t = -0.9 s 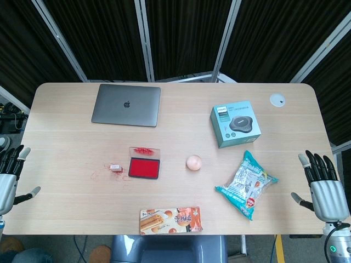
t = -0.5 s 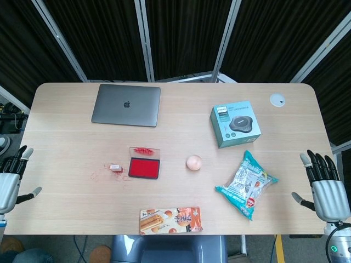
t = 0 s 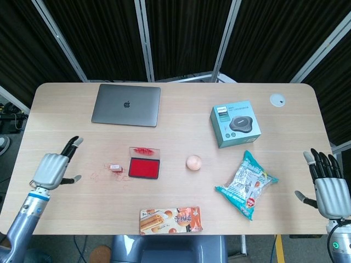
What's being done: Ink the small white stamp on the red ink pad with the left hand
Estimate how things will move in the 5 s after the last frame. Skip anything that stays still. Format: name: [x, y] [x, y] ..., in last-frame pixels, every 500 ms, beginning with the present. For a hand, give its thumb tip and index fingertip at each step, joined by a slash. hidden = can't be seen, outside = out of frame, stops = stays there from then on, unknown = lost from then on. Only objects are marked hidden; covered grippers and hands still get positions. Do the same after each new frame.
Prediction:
small white stamp: [116, 168] [116, 168] [116, 168] [116, 168] [116, 168] [116, 168] [117, 167] [135, 163] [140, 166] [143, 167] [143, 168]
left robot hand: [81, 176]/[82, 139] [107, 178]/[112, 151] [112, 174]/[116, 158] [114, 173]/[117, 160] [116, 172]/[118, 162] [116, 171]/[117, 163] [118, 170]/[119, 162] [135, 167]/[136, 157] [139, 169]/[141, 160] [142, 170]/[145, 161] [144, 171]/[146, 162]
right robot hand: [296, 192]/[305, 152] [298, 192]/[307, 153] [299, 192]/[308, 153] [299, 192]/[309, 153] [300, 192]/[309, 153] [301, 192]/[310, 153] [301, 192]/[311, 153] [305, 190]/[316, 151] [306, 190]/[317, 150] [308, 189]/[320, 150] [309, 188]/[322, 149]

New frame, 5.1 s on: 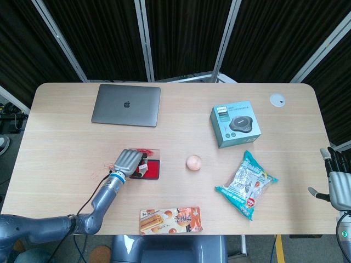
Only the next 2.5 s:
small white stamp: [143, 169] [134, 164] [116, 165] [113, 168] stops
left robot hand: [144, 172]/[146, 163] [133, 167]/[136, 158] [116, 169]/[117, 160] [113, 171]/[114, 163] [111, 170]/[114, 161] [108, 167]/[110, 157]

